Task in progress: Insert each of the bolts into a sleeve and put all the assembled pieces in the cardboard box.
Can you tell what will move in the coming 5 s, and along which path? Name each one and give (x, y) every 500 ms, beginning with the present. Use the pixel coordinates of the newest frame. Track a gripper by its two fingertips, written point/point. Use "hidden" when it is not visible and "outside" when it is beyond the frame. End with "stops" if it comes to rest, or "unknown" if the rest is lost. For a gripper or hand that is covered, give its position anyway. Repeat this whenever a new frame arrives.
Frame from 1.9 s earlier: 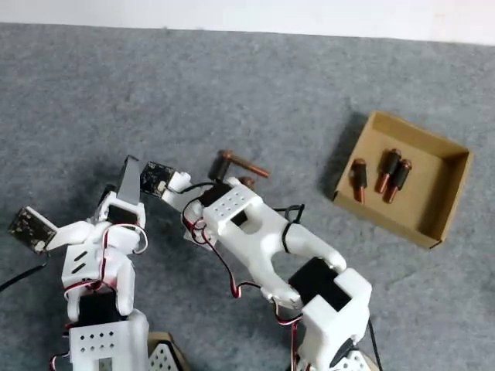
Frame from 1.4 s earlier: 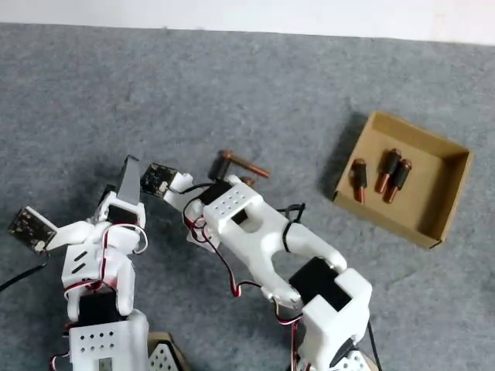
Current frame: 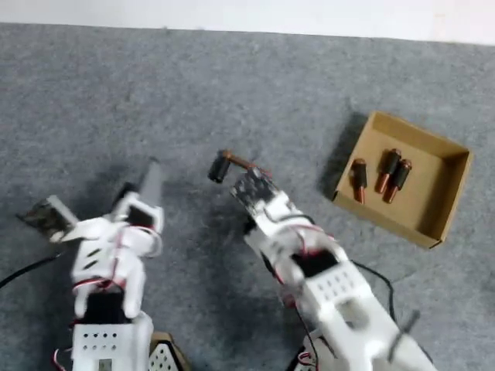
copper bolt: hidden (255, 202) (255, 202) (255, 202) (255, 202) (250, 204) (236, 210) (231, 208) (232, 199) (233, 191) (232, 187)
black sleeve: hidden hidden hidden hidden hidden hidden (280, 221) (275, 221) (266, 221) (258, 220) (253, 219)
left gripper: (130, 184)/(154, 159) (190, 183)/(216, 174) (220, 185)/(244, 182) (230, 190)/(250, 186) (240, 194)/(255, 190) (241, 198)/(252, 193) (227, 201)/(238, 196) (221, 197)/(233, 192) (221, 189)/(234, 183) (221, 180)/(235, 175) (220, 176)/(233, 170)
right gripper: (250, 220)/(264, 209) (278, 226)/(293, 218) (289, 228)/(305, 221) (290, 227)/(305, 220) (290, 227)/(305, 220) (286, 226)/(302, 219) (276, 225)/(292, 217) (266, 224)/(282, 215) (257, 222)/(273, 212) (249, 220)/(264, 209) (243, 219)/(258, 207)

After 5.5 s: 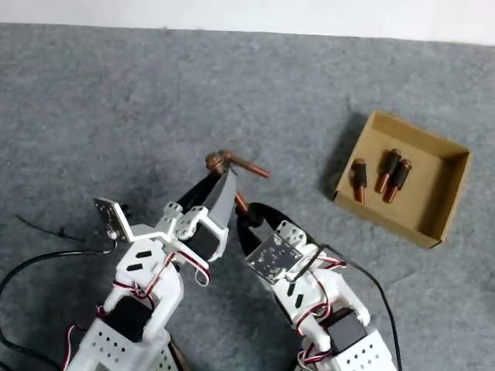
copper bolt: (230, 186) (227, 189) (227, 192) (248, 217) (268, 219) (296, 206) (367, 187) (399, 176) hidden hidden (414, 207)
black sleeve: (251, 216) (249, 217) (248, 219) (252, 216) (263, 211) (292, 198) (365, 179) (398, 170) hidden hidden (414, 208)
left gripper: (217, 173)/(230, 169) (214, 177)/(228, 173) (213, 183)/(227, 179) (228, 204)/(252, 200) (219, 198)/(261, 197) (176, 180)/(207, 161) (175, 179)/(207, 161) (175, 177)/(207, 160) (174, 177)/(207, 160) (173, 176)/(205, 159) (132, 174)/(158, 148)
right gripper: (239, 217)/(256, 205) (237, 219)/(254, 206) (237, 220)/(253, 208) (244, 216)/(260, 203) (253, 211)/(269, 196) (280, 198)/(298, 187) (351, 175)/(372, 172) (391, 175)/(410, 176) (406, 200)/(425, 205) (396, 185)/(425, 193) (283, 173)/(313, 167)

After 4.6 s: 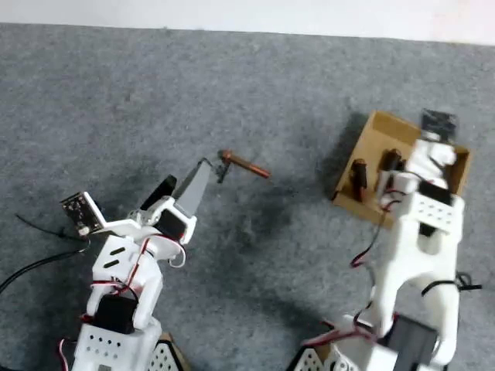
black sleeve: (220, 169) (220, 169) hidden hidden hidden hidden (278, 146) (298, 188) (311, 205) stops
left gripper: (172, 176)/(205, 159) (121, 174)/(146, 145) (121, 174)/(146, 145) (121, 174)/(145, 145) (121, 174)/(145, 145) (121, 174)/(145, 145) (121, 174)/(145, 145) (147, 177)/(177, 153) (200, 176)/(239, 159) (222, 170)/(262, 153) (221, 171)/(253, 156)
right gripper: (394, 182)/(425, 190) (255, 170)/(285, 161) (215, 162)/(244, 159) (208, 165)/(233, 165) (213, 165)/(232, 166) (230, 158)/(247, 159) (263, 149)/(281, 147) (287, 191)/(308, 188) (301, 206)/(321, 203) stops

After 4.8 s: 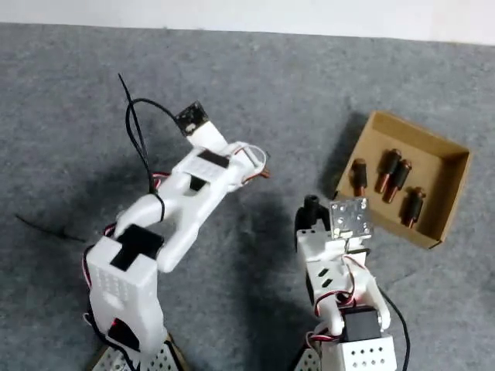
copper bolt: (244, 164) (244, 164) (235, 177) (226, 182) (222, 182) (222, 180) (225, 179) (234, 188) (229, 188) (217, 186) (210, 185)
black sleeve: (311, 208) (311, 208) (310, 212) (310, 212) (297, 213) (274, 216) (261, 218) (259, 219) (250, 221) stops
left gripper: (222, 172)/(259, 157) (220, 170)/(244, 155) (223, 170)/(234, 163) (214, 173)/(225, 166) (211, 174)/(222, 167) (211, 172)/(225, 167) (214, 172)/(228, 167) (221, 178)/(235, 173) (216, 179)/(231, 174) (204, 177)/(217, 172) (199, 176)/(212, 172)
right gripper: (301, 209)/(321, 207) (301, 209)/(321, 207) (300, 213)/(320, 210) (300, 213)/(320, 210) (287, 215)/(306, 211) (265, 220)/(283, 211) (251, 223)/(268, 212) (249, 223)/(266, 212) (241, 224)/(258, 212) stops

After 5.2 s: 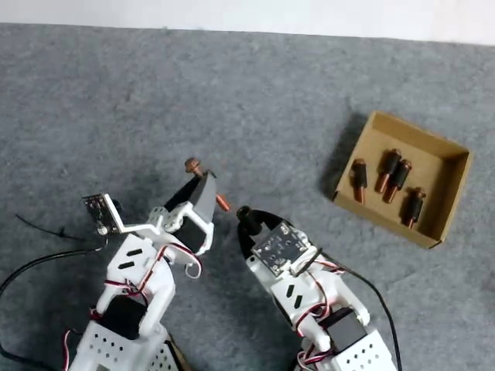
copper bolt: (207, 185) (222, 192) (233, 205) (244, 219) (257, 223) (296, 209) (358, 189) (382, 169) hidden hidden (377, 191)
black sleeve: (249, 220) (246, 226) (246, 224) (247, 223) (254, 218) (292, 203) (355, 182) (381, 162) hidden hidden (375, 184)
left gripper: (196, 176)/(210, 172) (210, 182)/(224, 177) (217, 190)/(239, 187) (224, 198)/(255, 196) (204, 194)/(238, 184) (169, 178)/(199, 157) (168, 175)/(200, 155) (168, 175)/(200, 155) (168, 178)/(200, 158) (168, 179)/(202, 160) (166, 184)/(206, 170)
right gripper: (240, 224)/(257, 212) (236, 227)/(252, 215) (236, 227)/(253, 215) (236, 227)/(253, 215) (243, 221)/(261, 209) (280, 204)/(300, 194) (340, 180)/(363, 177) (369, 164)/(390, 162) (367, 174)/(391, 176) (365, 166)/(396, 169) (324, 193)/(363, 190)

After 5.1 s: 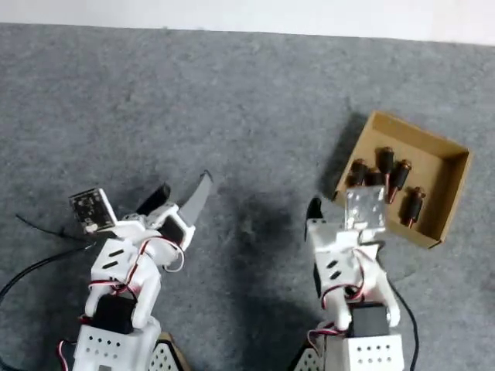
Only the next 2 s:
left gripper: (166, 185)/(207, 172) (161, 222)/(210, 223) (160, 238)/(208, 241) (159, 254)/(207, 259) (159, 267)/(205, 274)
right gripper: (316, 198)/(357, 195) (312, 213)/(350, 210) (321, 229)/(358, 230) (331, 245)/(365, 249) (339, 257)/(371, 264)

